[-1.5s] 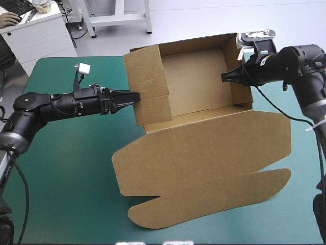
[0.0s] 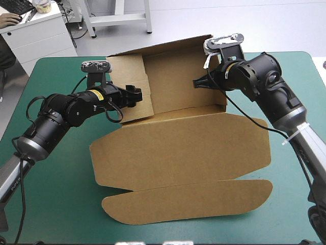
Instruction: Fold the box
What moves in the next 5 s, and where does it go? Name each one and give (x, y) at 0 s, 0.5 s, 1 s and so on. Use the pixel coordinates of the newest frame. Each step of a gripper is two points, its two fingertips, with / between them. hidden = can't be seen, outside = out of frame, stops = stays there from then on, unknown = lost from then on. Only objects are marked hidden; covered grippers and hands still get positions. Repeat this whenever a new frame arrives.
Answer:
brown cardboard box: (180, 137) (177, 139) (176, 148) (176, 164) stops
left gripper: (137, 91)/(136, 98) (131, 88)/(133, 90) (129, 94)/(133, 94) (132, 112)/(137, 112) (125, 114)/(139, 115) (121, 105)/(142, 107) (116, 83)/(138, 84) (88, 81)/(112, 84) (59, 108)/(87, 111) (36, 147)/(68, 150) (23, 161)/(57, 163)
right gripper: (214, 79)/(218, 79) (216, 84)/(219, 84) (216, 94)/(219, 94) (213, 110)/(219, 110) (207, 116)/(225, 115) (201, 110)/(228, 109) (201, 94)/(229, 93) (203, 94)/(231, 92) (201, 102)/(229, 101) (198, 111)/(225, 111) (202, 114)/(218, 114)

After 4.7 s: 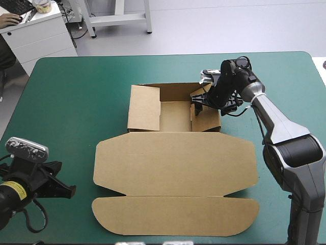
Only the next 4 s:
brown cardboard box: (176, 163) (175, 164) (201, 156) (245, 142) (281, 130) stops
left gripper: (28, 161)/(61, 163) (20, 161)/(55, 164) (16, 161)/(52, 164) (16, 161)/(52, 164) (16, 161)/(52, 164) (16, 161)/(52, 164) (17, 161)/(53, 164) (31, 172)/(54, 175) (49, 187)/(54, 189)
right gripper: (197, 114)/(223, 115) (205, 114)/(215, 114) outside outside outside outside (278, 115)/(307, 115) (272, 140)/(304, 137) (266, 172)/(300, 165)

